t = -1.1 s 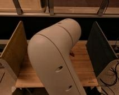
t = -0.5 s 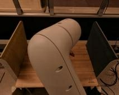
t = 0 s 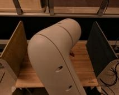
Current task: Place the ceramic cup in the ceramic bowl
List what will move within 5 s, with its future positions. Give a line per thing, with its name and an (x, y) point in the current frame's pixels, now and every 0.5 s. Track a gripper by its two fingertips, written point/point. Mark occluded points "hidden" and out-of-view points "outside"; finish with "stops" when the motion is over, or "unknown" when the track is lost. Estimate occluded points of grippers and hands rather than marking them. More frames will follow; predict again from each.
robot's right gripper: (41, 60)/(33, 51) (41, 60)/(33, 51) (41, 60)/(33, 51) (40, 58)/(32, 49) (43, 56)/(34, 47) (46, 53)/(37, 45) (48, 52)/(39, 45) (49, 55)/(41, 47) (49, 56)/(43, 50) (46, 54)/(45, 52) (43, 51)/(42, 51)

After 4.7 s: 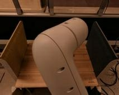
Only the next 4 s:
robot's right gripper: (45, 53)/(45, 52) (42, 50)/(42, 49) (45, 43)/(45, 43) (46, 43)/(45, 42) (52, 42)/(52, 42) (56, 45)/(55, 44) (56, 49)/(55, 48) (57, 50)/(52, 45) (58, 51)/(52, 43)

